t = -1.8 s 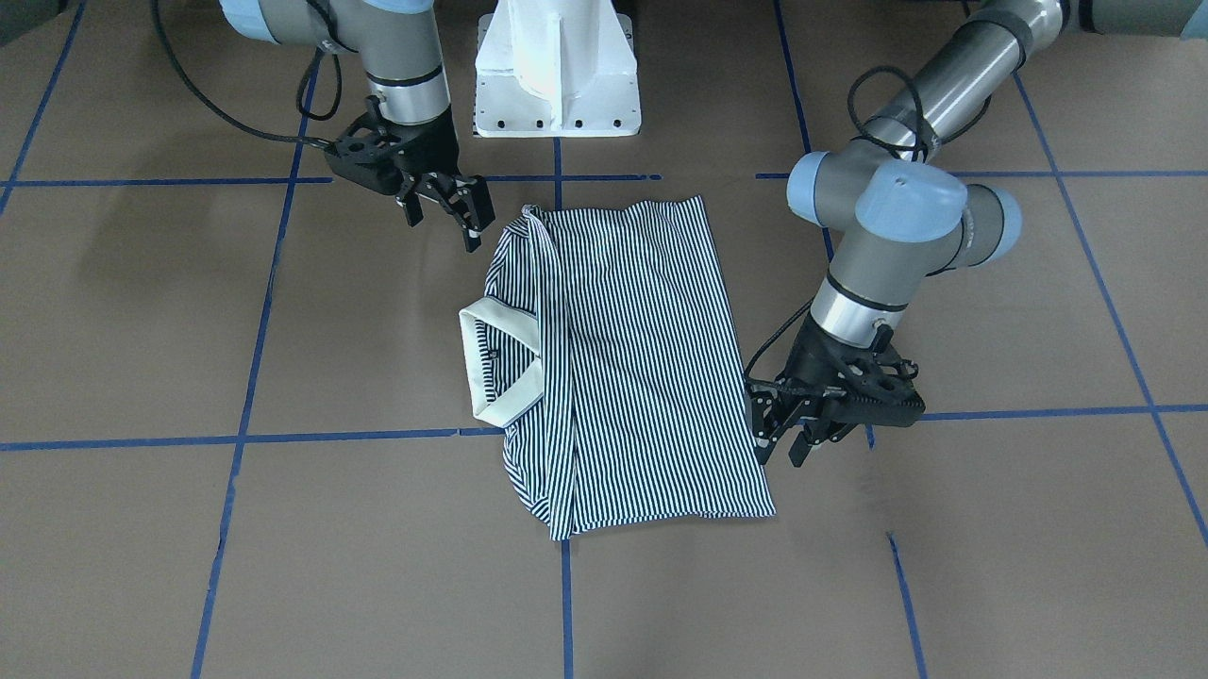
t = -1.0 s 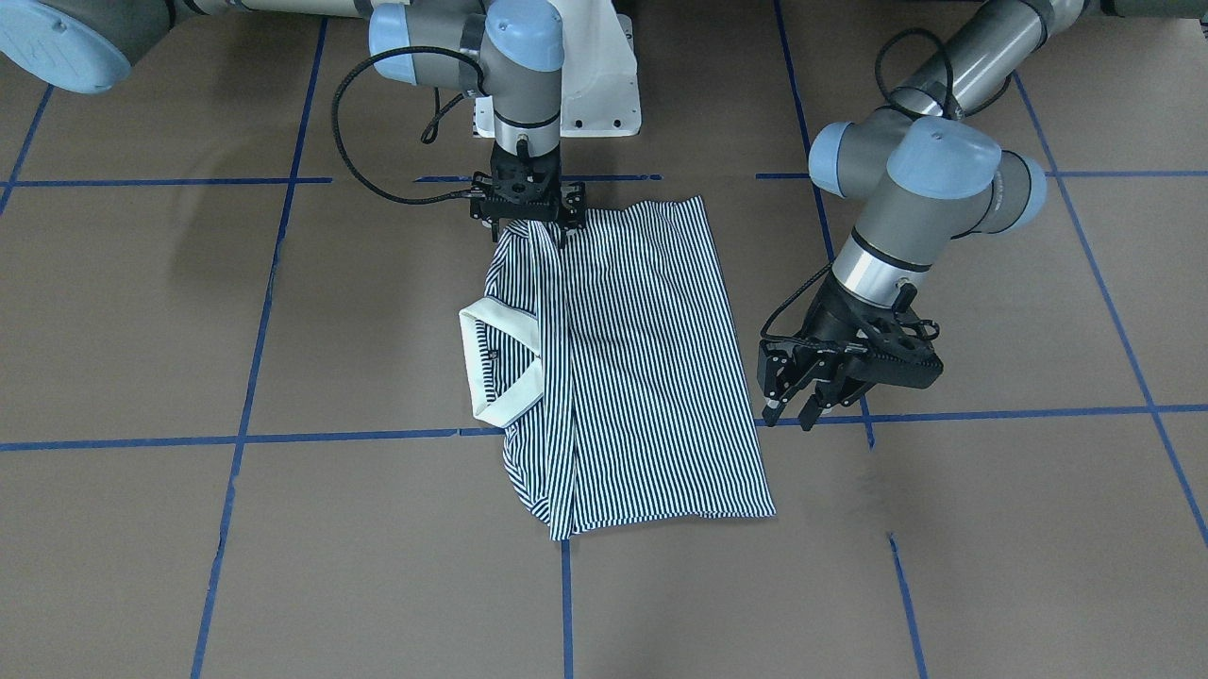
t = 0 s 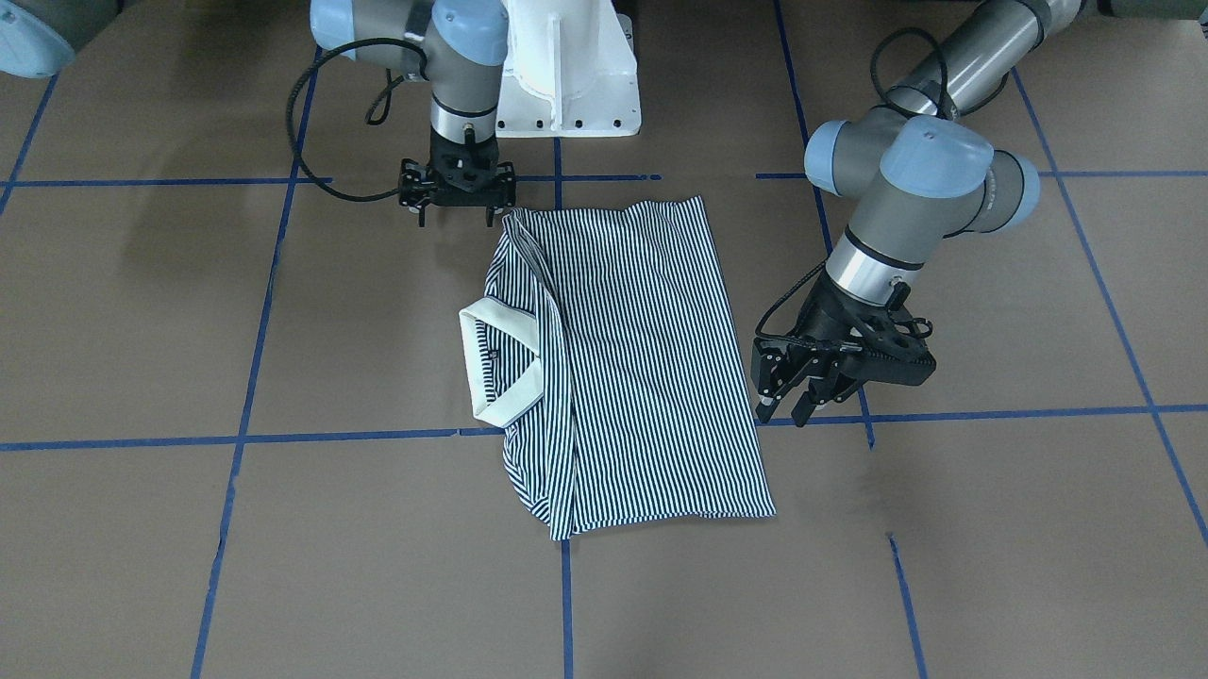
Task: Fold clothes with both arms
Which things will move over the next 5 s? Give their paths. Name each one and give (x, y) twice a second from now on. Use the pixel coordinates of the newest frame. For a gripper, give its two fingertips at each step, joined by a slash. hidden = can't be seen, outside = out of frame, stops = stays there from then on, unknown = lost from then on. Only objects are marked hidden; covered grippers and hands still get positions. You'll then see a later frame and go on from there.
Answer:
robot's left gripper: (793, 428)/(759, 424) (791, 426)/(757, 422) (791, 423)/(757, 419) (796, 421)/(762, 417) (794, 418)/(760, 413) (788, 406)/(755, 401) stops
robot's right gripper: (488, 223)/(426, 224) (486, 223)/(422, 225) (557, 242)/(496, 250) (553, 247)/(495, 259) (524, 256)/(466, 269) (457, 255)/(396, 270) (522, 282)/(458, 295) (573, 311)/(510, 322) (554, 311)/(492, 320) (556, 305)/(495, 314) (546, 303)/(486, 312)

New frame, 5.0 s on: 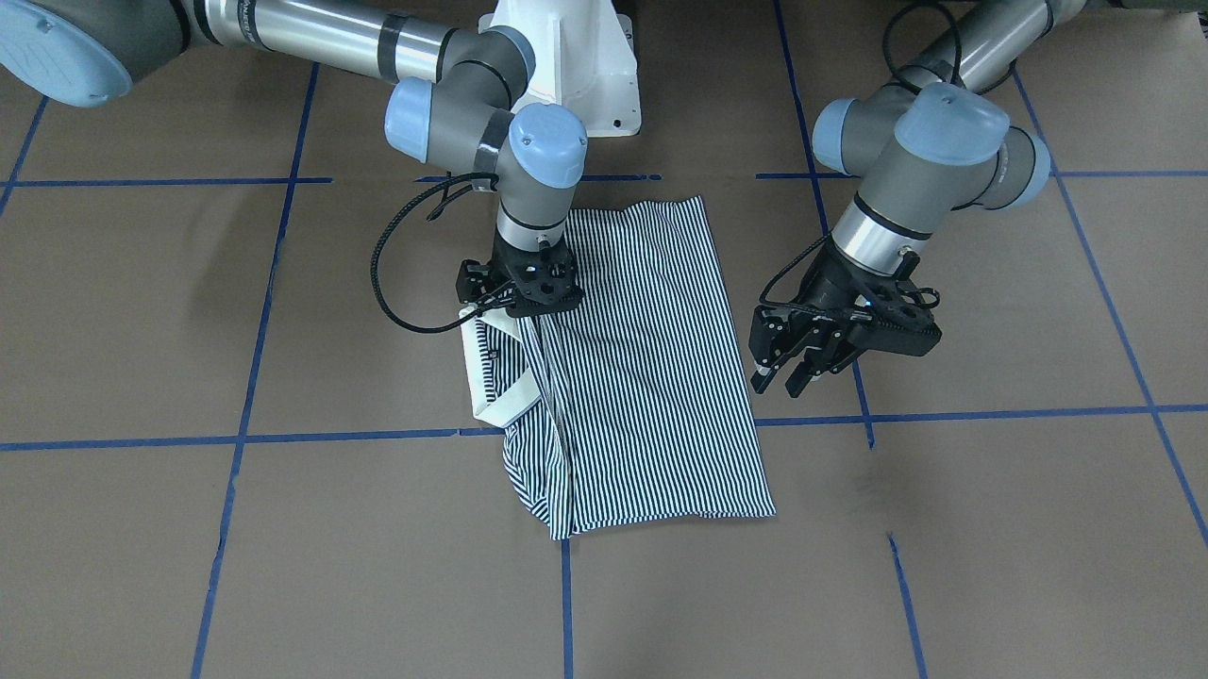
robot's left gripper: (787, 398)/(754, 393) (786, 397)/(753, 393) (782, 391)/(749, 386) (781, 390)/(748, 385) (781, 390)/(748, 385) (781, 390)/(747, 385) (780, 390)/(747, 385) (779, 390)/(747, 385) (780, 389)/(747, 384) (763, 360)/(732, 355) (729, 241)/(701, 239)
robot's right gripper: (540, 304)/(480, 313) (446, 295)/(380, 307) (489, 274)/(422, 274) (533, 254)/(487, 239) (535, 245)/(500, 228) (532, 249)/(498, 231) (532, 252)/(499, 235) (529, 249)/(511, 239) (526, 244)/(522, 242) (529, 238)/(526, 236) (519, 225)/(516, 224)

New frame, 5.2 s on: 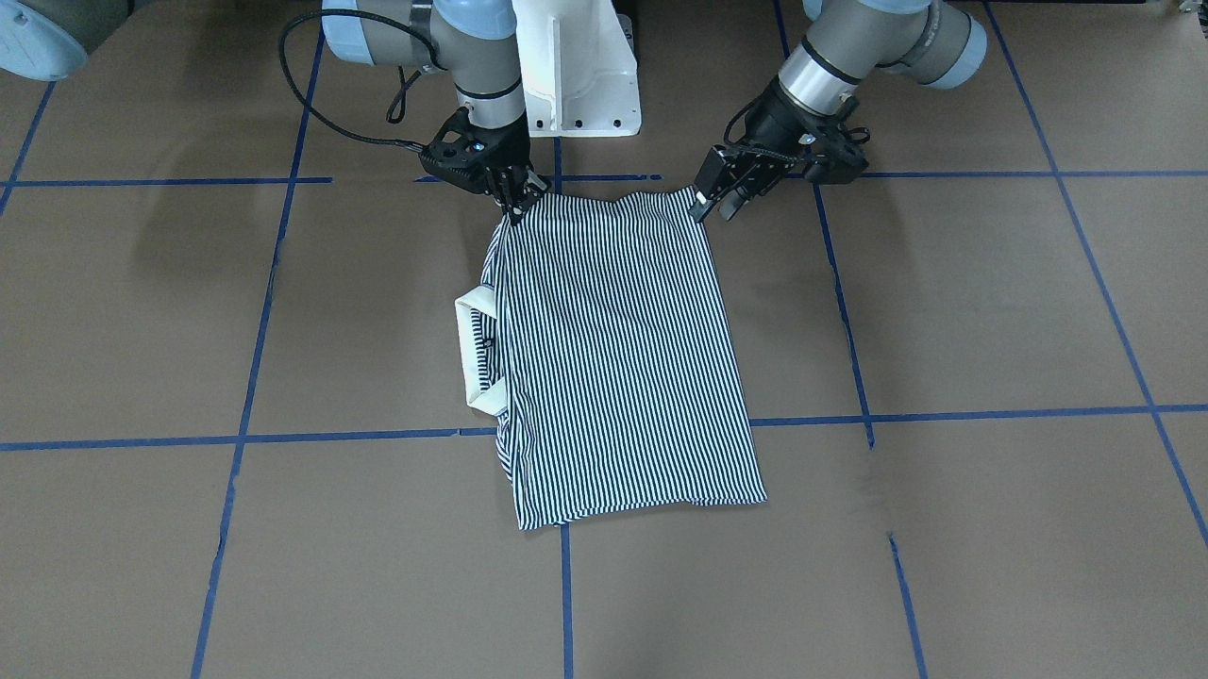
striped shirt with white collar: (613, 356) (613, 356) (612, 356) (611, 356) (611, 356) (610, 351) (607, 358) (604, 365) (612, 381) (621, 397) (622, 405)
robot's left gripper: (719, 221)/(692, 222) (705, 203)/(678, 208) (702, 197)/(675, 202) (697, 196)/(674, 201) (689, 197)/(675, 200) (677, 187)/(676, 187) (663, 142)/(662, 142) (683, 239)/(682, 239) (718, 322)/(717, 322) (751, 432)/(750, 433) (815, 504)/(790, 510)
robot's right gripper: (517, 222)/(514, 220) (517, 220)/(514, 219) (518, 220)/(515, 218) (518, 220)/(515, 218) (518, 220)/(515, 218) (518, 214)/(515, 213) (504, 190)/(501, 188) (506, 297)/(504, 295) (530, 390)/(528, 387) (533, 479)/(524, 464) (510, 551)/(483, 500)

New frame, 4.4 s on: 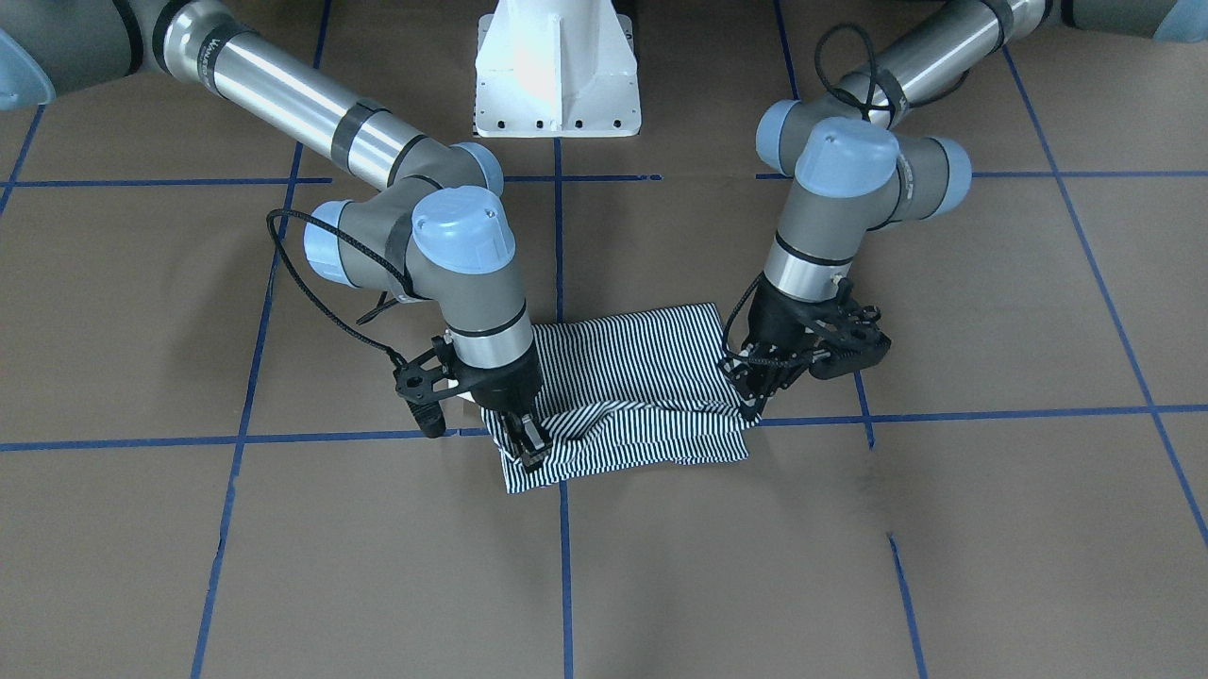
robot's left gripper: (746, 419)/(744, 419) (811, 503)/(789, 507) (866, 490)/(837, 491) (1082, 467)/(1051, 459) outside outside outside outside outside outside/(1203, 214) outside/(1202, 212)
robot's right gripper: (535, 469)/(527, 456) (513, 547)/(487, 499) (402, 539)/(361, 492) (123, 519)/(60, 499) outside outside outside outside outside outside outside

